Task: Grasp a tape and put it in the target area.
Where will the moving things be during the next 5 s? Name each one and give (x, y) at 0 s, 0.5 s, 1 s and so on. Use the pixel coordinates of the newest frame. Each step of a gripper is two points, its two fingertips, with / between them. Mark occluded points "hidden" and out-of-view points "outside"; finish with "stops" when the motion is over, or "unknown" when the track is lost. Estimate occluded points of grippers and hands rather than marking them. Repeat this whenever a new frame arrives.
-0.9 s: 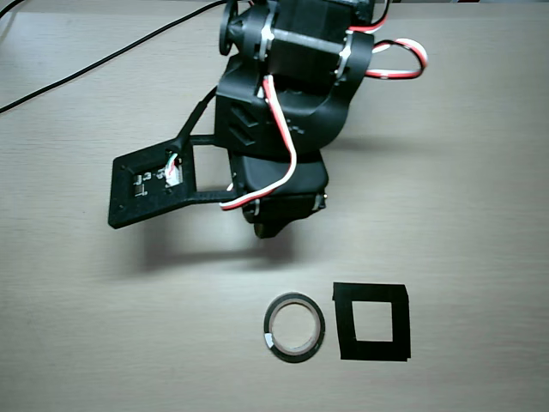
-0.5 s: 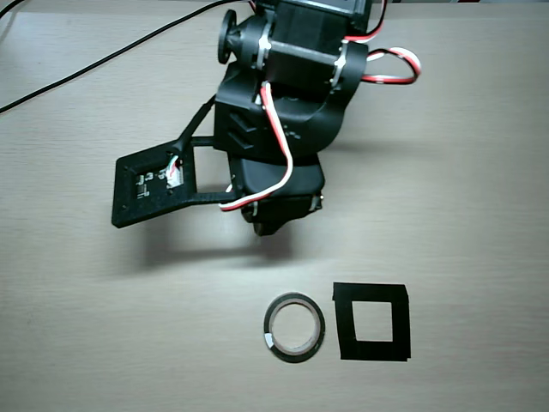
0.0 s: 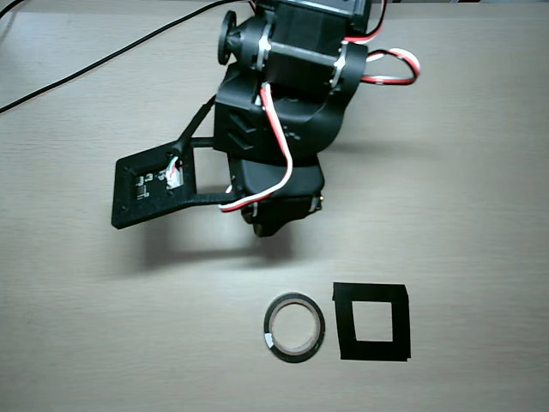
black tape roll: (294, 327) (294, 327) (294, 327) (294, 327) (294, 327) (291, 326) (316, 326) (360, 326) (387, 326) hidden hidden
black robot gripper: (258, 234)/(267, 234) (258, 233)/(267, 233) (271, 262)/(287, 255) (284, 290)/(307, 276) (285, 309)/(307, 291) (289, 311)/(302, 297) (318, 309)/(326, 298) (361, 309)/(369, 298) (384, 310)/(394, 297) (379, 313)/(393, 297) (354, 320)/(368, 305)

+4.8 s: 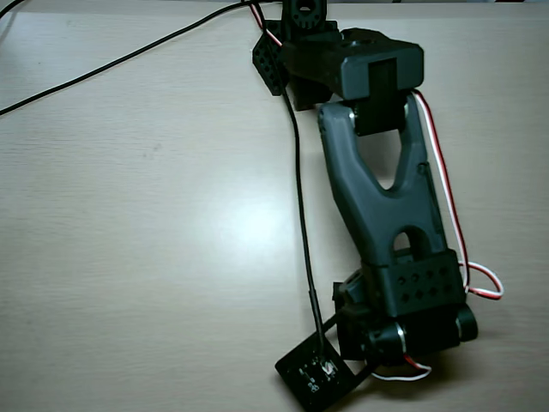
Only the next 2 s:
black robot gripper: (377, 314)/(392, 296) (319, 328)/(332, 318) (261, 343)/(272, 340) (230, 341)/(240, 341) (217, 329)/(226, 329)

